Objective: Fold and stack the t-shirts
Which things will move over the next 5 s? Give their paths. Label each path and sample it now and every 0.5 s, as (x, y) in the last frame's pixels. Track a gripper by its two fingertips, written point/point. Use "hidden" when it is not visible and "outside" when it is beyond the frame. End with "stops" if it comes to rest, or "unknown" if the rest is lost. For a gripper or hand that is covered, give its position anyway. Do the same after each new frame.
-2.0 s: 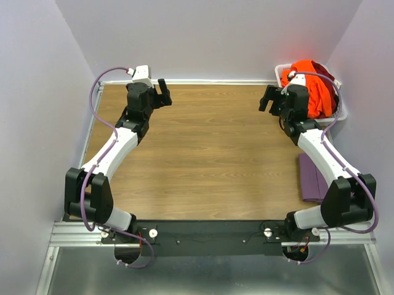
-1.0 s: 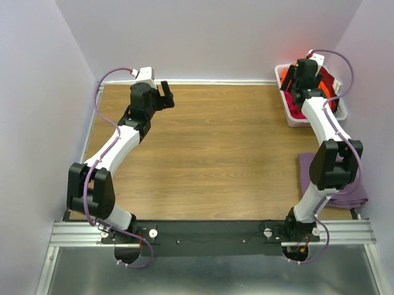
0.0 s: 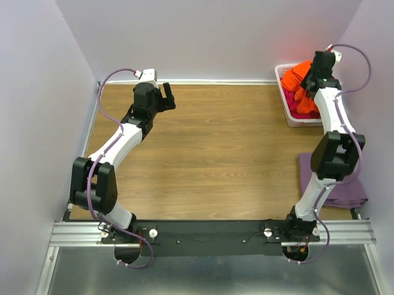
orange t-shirt: (304, 86) (282, 75) (241, 78) (222, 120) (224, 136) (227, 136) (228, 136) (219, 128) (209, 102) (203, 109) (206, 127)
robot's left gripper: (154, 99)/(173, 97) (157, 98)/(175, 96) (157, 100)/(174, 97) (156, 107)/(173, 104) (173, 126)/(189, 125) (190, 151)/(197, 151) (195, 155)/(201, 155) (184, 137)/(184, 137) (139, 86)/(139, 86) (116, 88)/(116, 88) (147, 120)/(147, 120)
robot's right gripper: (307, 85)/(307, 85) (281, 57)/(281, 57) (251, 44)/(251, 44) (238, 70)/(238, 70) (250, 108)/(250, 108) (253, 110)/(253, 110) (253, 110)/(253, 110) (257, 108)/(257, 108) (272, 87)/(272, 87) (283, 90)/(283, 90) (269, 141)/(269, 141)

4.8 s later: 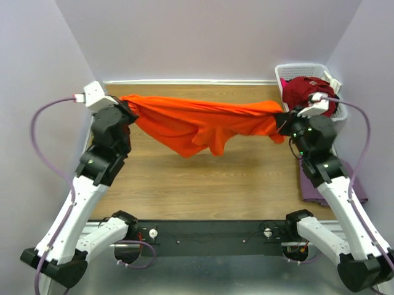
orange t-shirt: (202, 122) (213, 135) (212, 133) (212, 132) (209, 131) (204, 129) (199, 126) (198, 114) (197, 124) (196, 142) (198, 161)
robot's left gripper: (125, 100)/(125, 100) (153, 120)/(153, 120) (157, 113)/(157, 113) (159, 114)/(159, 114) (159, 115)/(159, 115) (158, 115)/(158, 115) (151, 101)/(151, 101) (133, 90)/(133, 90) (113, 93)/(113, 93) (135, 84)/(135, 84) (156, 137)/(156, 137)
robot's right gripper: (276, 114)/(276, 114) (266, 133)/(266, 133) (255, 112)/(265, 115) (226, 153)/(233, 153) (223, 159)/(230, 160) (224, 158)/(224, 158) (242, 123)/(242, 123) (273, 78)/(273, 78) (302, 82)/(302, 82) (277, 75)/(277, 75) (259, 118)/(259, 118)

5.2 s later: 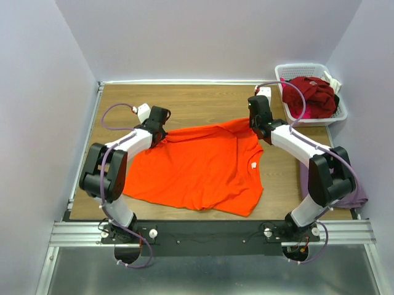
orange t-shirt: (198, 169) (204, 167) (210, 164) (214, 162) (214, 163) (212, 165) stops
robot's left gripper: (157, 136)/(157, 136) (145, 117)/(155, 110) (143, 114)/(154, 109) (163, 112)/(171, 110) (175, 136)/(181, 135) (169, 152)/(176, 150) (161, 125)/(168, 121) (157, 118)/(162, 116) (163, 126)/(168, 124) (166, 122)/(168, 121) (165, 122)/(165, 122)
robot's right gripper: (258, 119)/(258, 119) (259, 119)/(259, 119) (262, 118)/(262, 118) (280, 127)/(280, 127) (275, 131)/(275, 131) stops

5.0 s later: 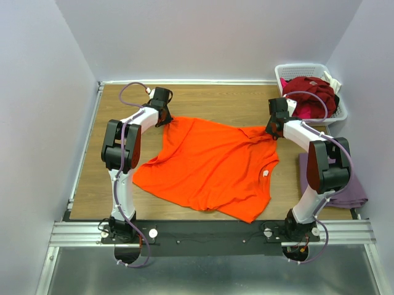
orange t-shirt: (211, 167) (211, 167) (211, 167) (211, 167) (211, 167) (211, 167) (211, 167) (212, 153) (214, 124) (216, 95) (217, 110)
robot's left gripper: (165, 122)/(166, 122) (160, 123)/(168, 120) (163, 115)/(170, 113) (162, 119)/(169, 117) (161, 116)/(168, 114) (162, 121)/(169, 119) (167, 120)/(167, 120) (162, 116)/(162, 116) (149, 81)/(149, 81) (131, 51)/(131, 51) (91, 54)/(91, 54)
robot's right gripper: (273, 132)/(273, 132) (273, 132)/(273, 132) (273, 132)/(273, 132) (272, 132)/(272, 132) (272, 132)/(272, 132) (272, 132)/(272, 132) (272, 132)/(272, 132) (273, 130)/(273, 130) (283, 100)/(283, 100) (307, 58)/(307, 58) (358, 46)/(358, 46)

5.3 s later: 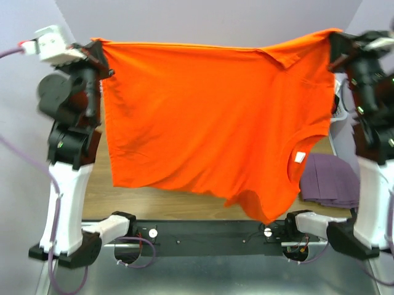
orange t-shirt: (219, 120) (209, 90) (206, 80) (211, 117) (207, 138) (203, 146) (199, 133) (199, 133) (198, 134) (198, 137) (198, 139)
robot's left gripper: (96, 40)/(96, 40) (102, 35)/(102, 35) (80, 50)/(80, 50) (82, 31)/(82, 31) (149, 100)/(149, 100) (139, 91)/(139, 91) (143, 91)/(143, 91) (140, 87)/(140, 87) (139, 84)/(139, 84) (137, 94)/(137, 94) (133, 96)/(133, 96)
robot's right gripper: (332, 31)/(332, 31) (309, 33)/(309, 33) (346, 47)/(346, 47) (333, 29)/(333, 29) (257, 92)/(257, 92) (246, 92)/(246, 92) (244, 85)/(244, 85) (247, 92)/(247, 92) (253, 91)/(253, 91) (252, 111)/(252, 111) (253, 113)/(253, 113)

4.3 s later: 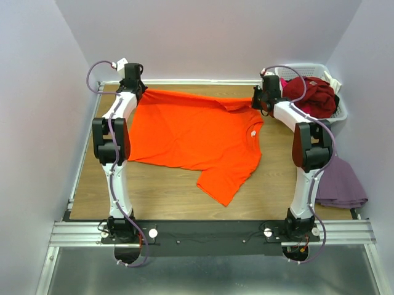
robot's left gripper: (138, 89)/(138, 89) (134, 94)/(134, 94) (134, 104)/(134, 104) (130, 118)/(138, 112) (146, 115)/(156, 109) (184, 113)/(193, 111) (214, 124)/(218, 124) (222, 127)/(225, 128) (226, 127)/(230, 127) (225, 124)/(229, 124) (223, 123)/(229, 123)
robot's right gripper: (252, 104)/(252, 104) (253, 112)/(253, 112) (253, 119)/(253, 119) (252, 127)/(252, 127) (248, 127)/(252, 127) (242, 125)/(247, 126) (241, 128)/(245, 128) (238, 125)/(242, 126) (237, 121)/(240, 122) stops

